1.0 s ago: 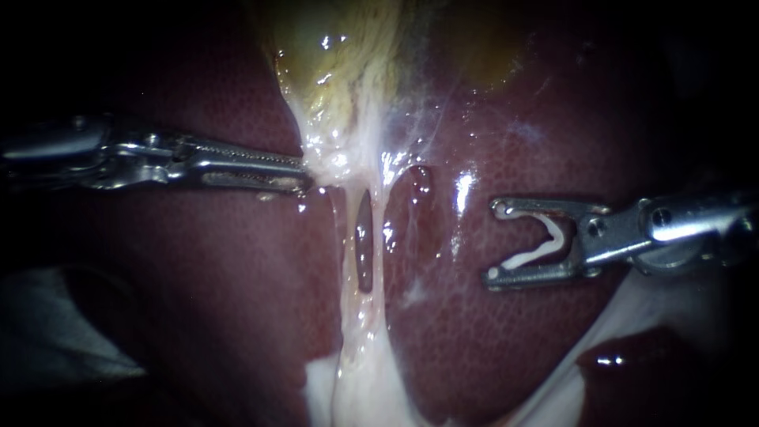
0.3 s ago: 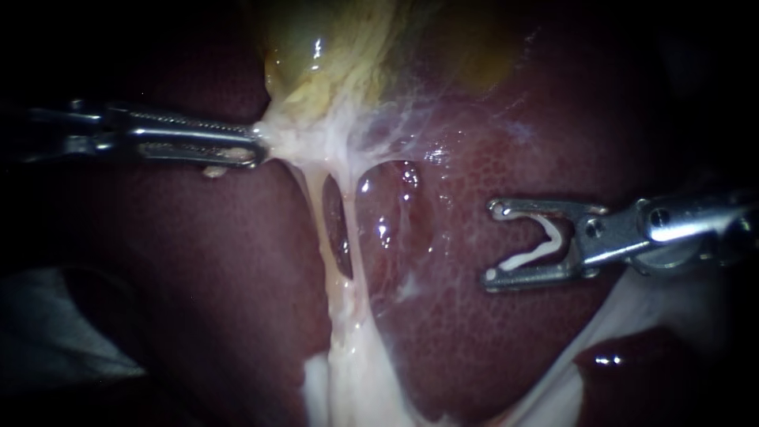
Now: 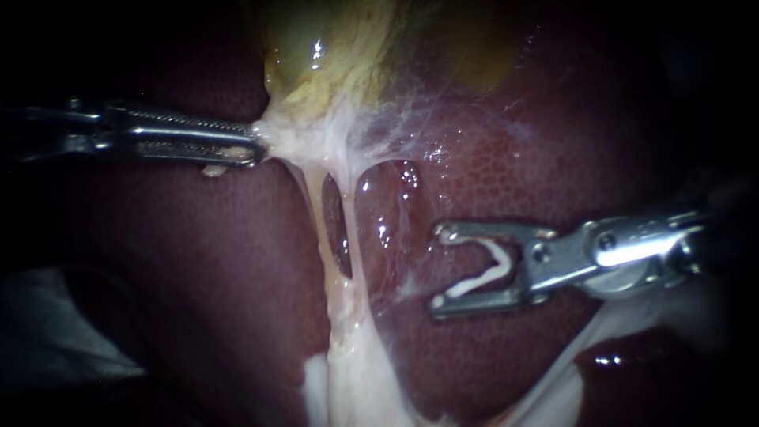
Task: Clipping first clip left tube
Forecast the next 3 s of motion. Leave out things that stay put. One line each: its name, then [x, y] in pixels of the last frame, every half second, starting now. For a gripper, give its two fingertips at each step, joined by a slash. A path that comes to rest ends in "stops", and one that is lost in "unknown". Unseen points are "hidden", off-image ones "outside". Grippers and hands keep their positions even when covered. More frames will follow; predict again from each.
white surgical clip: [478, 267] [382, 285] [376, 280] [354, 302] [332, 324] [322, 315] [317, 310]
right gripper: [435, 232]/[431, 308] [345, 253]/[334, 325] [342, 249]/[336, 316] [314, 276]/[318, 341] [286, 304]/[300, 366] [278, 309]/[285, 342] [274, 312]/[276, 327]

